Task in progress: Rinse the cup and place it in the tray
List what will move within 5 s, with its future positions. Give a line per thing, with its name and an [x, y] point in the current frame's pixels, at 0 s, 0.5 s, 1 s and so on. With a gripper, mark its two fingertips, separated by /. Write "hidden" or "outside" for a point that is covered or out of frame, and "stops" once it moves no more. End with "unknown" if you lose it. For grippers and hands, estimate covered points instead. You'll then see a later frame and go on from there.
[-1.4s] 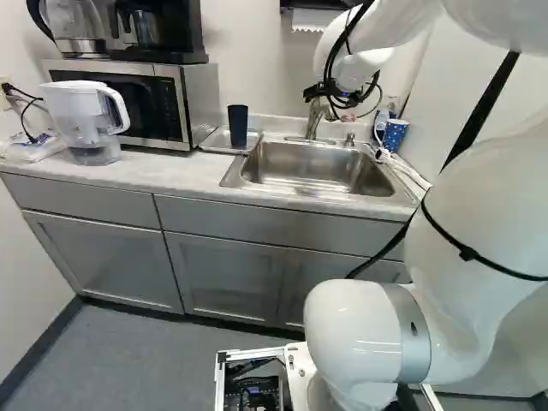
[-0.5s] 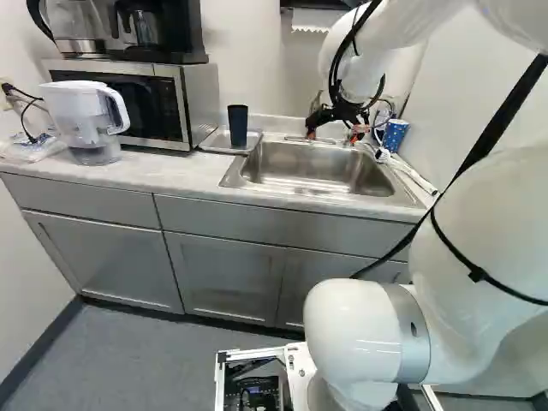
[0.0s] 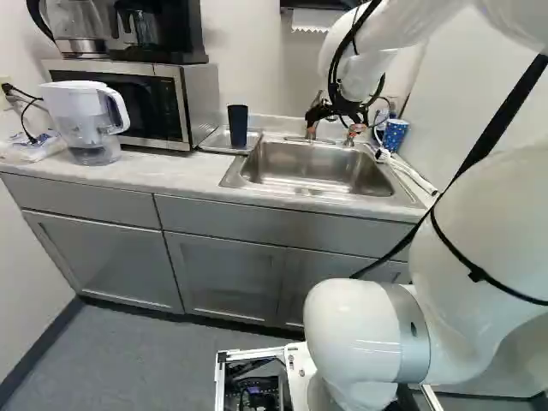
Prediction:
black robot gripper with orange tips: [309, 128]/[351, 134] [309, 108]/[349, 115] [308, 88]/[347, 96] [305, 71]/[344, 79] [295, 68]/[332, 76] [288, 72]/[326, 79] [286, 80]/[324, 86] stops

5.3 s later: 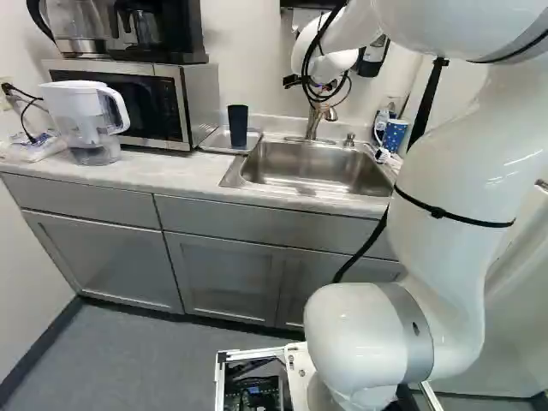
black robot gripper with orange tips: [288, 86]/[325, 92] [296, 88]/[335, 94] [303, 93]/[344, 101] [308, 111]/[350, 117] [310, 134]/[353, 139] [311, 142]/[354, 146] stops

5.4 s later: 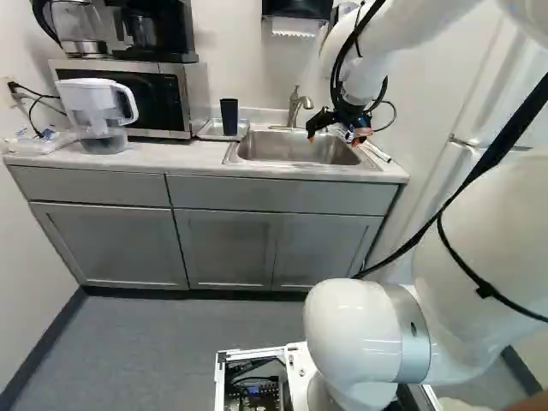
black robot gripper with orange tips: [311, 142]/[354, 146] [311, 142]/[354, 146] [311, 142]/[354, 146] [311, 142]/[354, 146] [310, 143]/[353, 147] [308, 146]/[350, 150] [303, 151]/[346, 157] [297, 157]/[340, 165] [291, 166]/[334, 176] [286, 175]/[329, 187] [282, 183]/[326, 196]

